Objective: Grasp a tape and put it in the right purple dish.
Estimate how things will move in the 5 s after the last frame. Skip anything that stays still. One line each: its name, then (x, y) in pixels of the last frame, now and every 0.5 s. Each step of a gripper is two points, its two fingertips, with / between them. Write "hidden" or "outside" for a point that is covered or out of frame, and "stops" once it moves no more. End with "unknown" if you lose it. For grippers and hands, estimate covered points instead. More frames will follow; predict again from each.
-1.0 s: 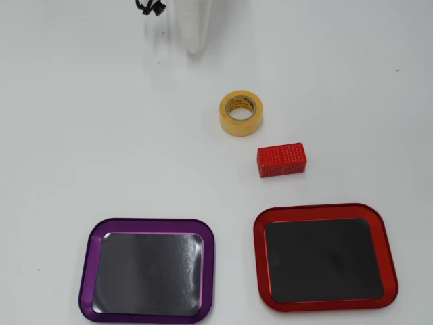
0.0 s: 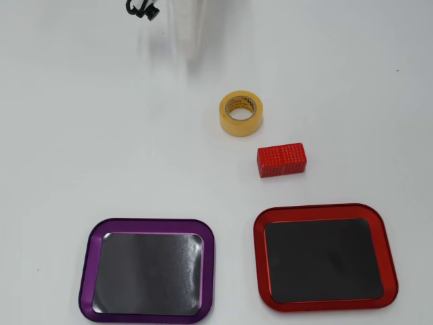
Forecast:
yellow tape roll: (241, 113) (241, 113) (241, 113) (239, 112) (236, 110) (235, 110) (235, 110) (233, 102) (212, 100) (178, 175) (153, 233)
white robot gripper: (188, 58)/(191, 56) (250, 5)/(245, 26) (249, 45)/(254, 53) (252, 69)/(254, 69) (252, 98)/(251, 85) (248, 106)/(247, 89) (236, 106)/(236, 90) (232, 100)/(232, 89) (212, 99)/(213, 92) (178, 173)/(179, 165) (153, 231)/(155, 221)

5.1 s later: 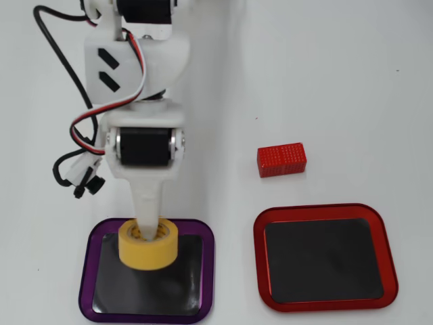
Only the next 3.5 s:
yellow tape roll: (148, 243) (154, 266) (160, 288) stops
white robot gripper: (149, 240)/(151, 230) outside outside outside (194, 62)/(196, 59) (195, 59)/(197, 56) (197, 55)/(199, 53) (198, 53)/(200, 51)

